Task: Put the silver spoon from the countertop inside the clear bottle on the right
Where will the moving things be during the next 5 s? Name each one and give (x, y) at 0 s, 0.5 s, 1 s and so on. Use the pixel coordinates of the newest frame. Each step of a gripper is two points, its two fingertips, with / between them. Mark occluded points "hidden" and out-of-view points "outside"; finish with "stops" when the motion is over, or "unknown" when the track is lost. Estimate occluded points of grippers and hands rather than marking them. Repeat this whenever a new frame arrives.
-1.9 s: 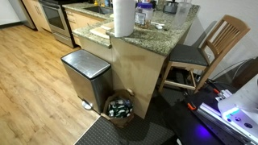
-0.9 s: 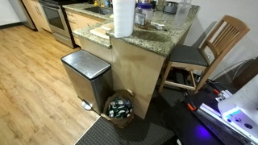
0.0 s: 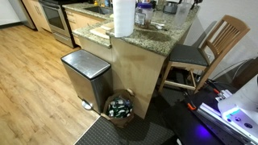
gripper: (191, 9)/(180, 3) (187, 13)/(178, 7) (178, 16)/(173, 9) (174, 19)/(172, 12) (169, 23)/(170, 18) (167, 25)/(169, 20) (167, 30)/(169, 25) (165, 31)/(168, 27) (165, 30)/(166, 29) (166, 28)/(166, 28) (167, 17)/(167, 17)

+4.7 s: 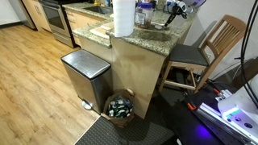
gripper: (166, 26)/(166, 26) (169, 15)/(170, 14) (171, 21)/(173, 17) (171, 25)/(172, 20) (170, 26)/(171, 20) (169, 26)/(170, 20) (172, 31)/(173, 26) (170, 32)/(170, 27) (168, 31)/(168, 27) (167, 31)/(167, 29) (167, 30)/(167, 28)

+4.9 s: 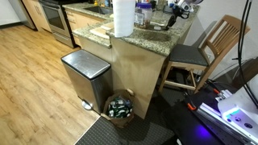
silver spoon: (159, 27) (161, 23) (169, 4) hidden hidden hidden hidden hidden hidden hidden hidden
gripper: (167, 30)/(167, 29) (168, 25)/(168, 24) (176, 6)/(177, 3) outside outside outside outside outside outside outside outside

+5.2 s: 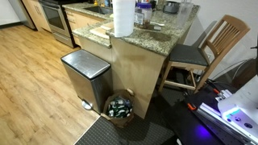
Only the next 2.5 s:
silver spoon: hidden (193, 1) (192, 3) (190, 8) (184, 16) (183, 17)
gripper: outside outside outside outside/(203, 0) outside outside

